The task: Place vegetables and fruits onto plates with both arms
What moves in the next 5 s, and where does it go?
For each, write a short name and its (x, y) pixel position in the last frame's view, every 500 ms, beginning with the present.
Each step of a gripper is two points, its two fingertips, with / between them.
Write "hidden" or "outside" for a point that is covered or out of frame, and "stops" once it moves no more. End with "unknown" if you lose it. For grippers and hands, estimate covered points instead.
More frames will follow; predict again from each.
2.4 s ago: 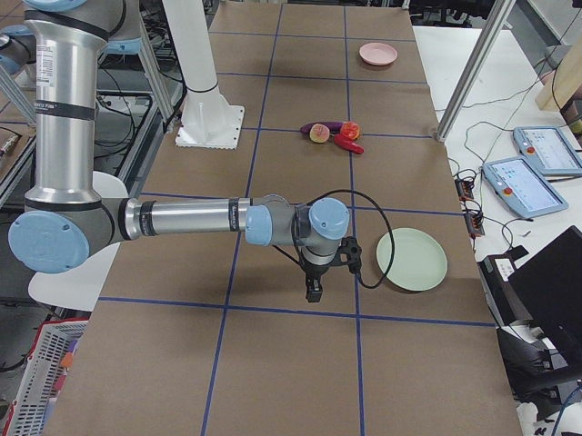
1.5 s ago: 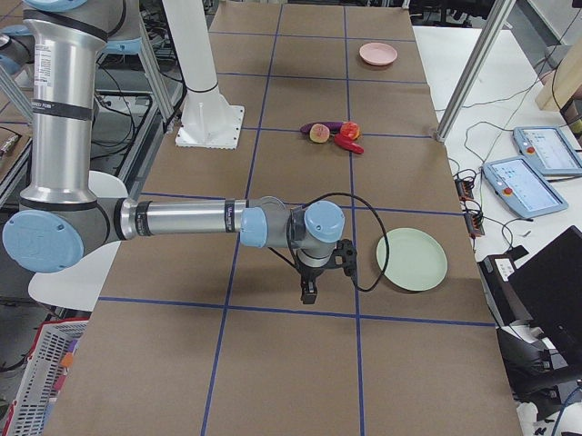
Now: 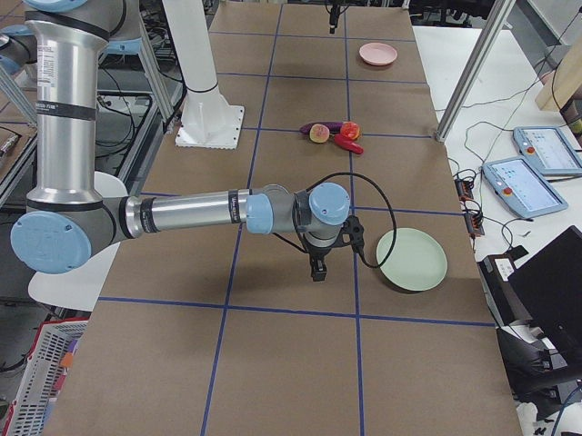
purple eggplant: (324, 127) (324, 127) (324, 127) (324, 127) (324, 127) (324, 127) (324, 127) (324, 127) (324, 127) (342, 103) (363, 77)
robot's left gripper: (334, 30)/(331, 35) (337, 62)/(334, 69) (337, 87)/(335, 96) (340, 105)/(338, 114) (336, 112)/(335, 121) (332, 116)/(332, 125) (331, 119)/(331, 128) (329, 123)/(329, 130) (328, 126)/(328, 130) (343, 112)/(344, 115) (364, 81)/(366, 85)
robot's right gripper: (310, 244)/(315, 274) (310, 242)/(315, 272) (310, 241)/(315, 271) (310, 241)/(315, 271) (310, 242)/(315, 272) (310, 243)/(314, 272) (310, 243)/(314, 273) (310, 243)/(314, 273) (310, 243)/(314, 273) (311, 240)/(317, 269) (317, 233)/(324, 262)

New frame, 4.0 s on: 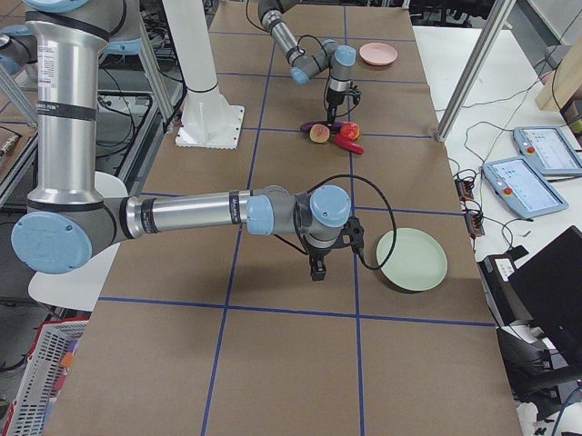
purple eggplant: (324, 127) (344, 101) (364, 75) (376, 58) (377, 53) (379, 48) stops
robot's left gripper: (329, 126)/(329, 130) (345, 110)/(346, 113) (366, 79)/(367, 82) (379, 51)/(380, 54) (378, 43)/(378, 47) (379, 42)/(379, 47) (382, 37)/(383, 47) (383, 40)/(387, 49) (379, 47)/(384, 54) (374, 53)/(379, 61) (372, 56)/(378, 63)
robot's right gripper: (310, 243)/(314, 273) (312, 239)/(317, 269) (317, 233)/(325, 261) (318, 226)/(328, 254) (316, 221)/(326, 249) (317, 218)/(325, 246) (326, 194)/(331, 221) (336, 152)/(335, 176) (327, 118)/(321, 137) (330, 117)/(321, 134) (329, 122)/(319, 139)

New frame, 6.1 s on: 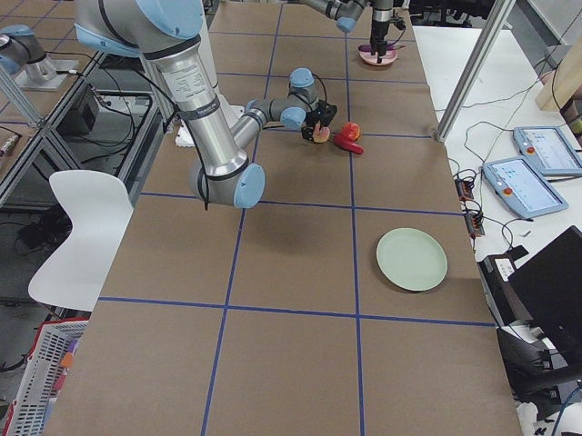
yellow-pink peach: (319, 134) (319, 134) (326, 137) (340, 143) (368, 178) (403, 226) (414, 247) (420, 265) (425, 277) stops
robot's left gripper: (372, 56)/(378, 64) (372, 56)/(378, 64) (372, 56)/(378, 64) (370, 59)/(377, 67) (364, 76)/(371, 84) (359, 90)/(365, 98) (358, 101)/(364, 110) (359, 113)/(361, 123) (365, 121)/(359, 131) (364, 131)/(357, 142) (360, 138)/(353, 150)
robot's right gripper: (322, 125)/(312, 141) (323, 126)/(314, 141) (325, 127)/(316, 141) (340, 130)/(331, 145) (370, 162)/(361, 177) (406, 217)/(398, 234) (408, 259)/(401, 275) (400, 267)/(392, 287) (400, 265)/(392, 285) stops

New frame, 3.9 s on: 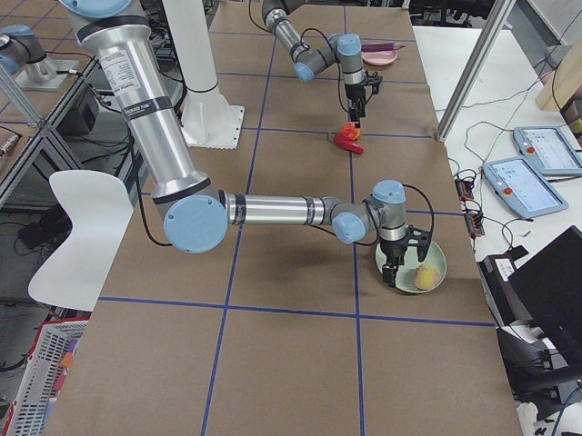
red chili pepper: (347, 144) (347, 144) (347, 144) (348, 143) (351, 141) (354, 139) (358, 134) (366, 107) (374, 80) (380, 57) (377, 51)
robot's left gripper: (363, 118)/(359, 128) (366, 128)/(359, 139) (361, 136)/(354, 148) (359, 140)/(352, 151) (356, 143)/(350, 153) (354, 147)/(351, 151) (366, 134)/(364, 138) (381, 107)/(379, 111) (389, 81)/(388, 85) (382, 55)/(383, 59) (378, 46)/(380, 51)
robot's right gripper: (400, 266)/(392, 286) (400, 264)/(392, 284) (400, 262)/(392, 283) (399, 260)/(391, 281) (398, 247)/(390, 268) (397, 227)/(387, 248) (393, 208)/(382, 229) (375, 167)/(364, 186) (358, 139)/(348, 157) (351, 133)/(342, 151) (351, 130)/(342, 148)

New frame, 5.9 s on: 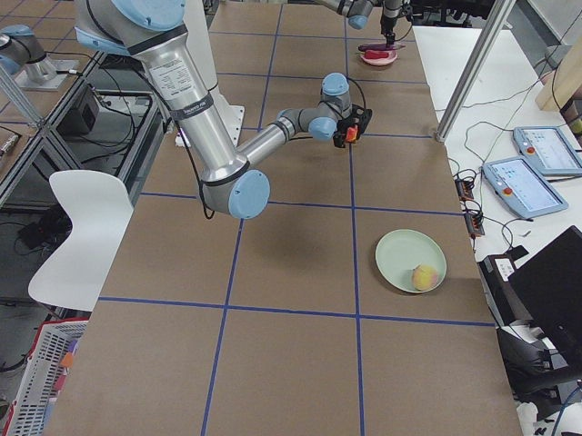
red-orange pomegranate: (350, 133) (350, 133) (350, 133) (350, 133) (350, 133) (350, 133) (350, 133) (352, 133) (355, 133) (358, 133) (373, 163)
robot's right gripper: (352, 128)/(343, 147) (352, 127)/(343, 145) (353, 120)/(344, 137) (353, 119)/(343, 135) (352, 121)/(342, 138) (352, 122)/(342, 138) (352, 123)/(342, 138) (353, 124)/(343, 139) (353, 125)/(344, 139) (357, 125)/(349, 138) (382, 146)/(374, 161)

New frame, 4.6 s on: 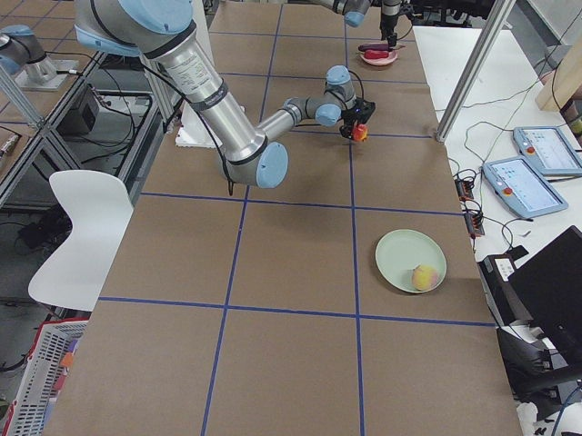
red-orange pomegranate: (358, 133) (376, 169) (394, 206) (410, 241) (400, 255) stops
robot's left gripper: (382, 41)/(388, 51) (380, 46)/(386, 57) (379, 49)/(386, 59) (379, 49)/(386, 59) (379, 49)/(386, 59) (376, 46)/(382, 56) (368, 35)/(371, 45) (357, 17)/(357, 26) (343, 6)/(342, 15) outside/(338, 8) outside/(335, 3)
robot's right gripper: (360, 126)/(352, 139) (388, 154)/(380, 169) (410, 198)/(401, 213) (413, 231)/(402, 247) (411, 233)/(399, 252) (412, 223)/(402, 245) (398, 225)/(392, 251) (371, 246)/(371, 276) (344, 264)/(348, 295) (333, 255)/(340, 286) (320, 251)/(327, 282)

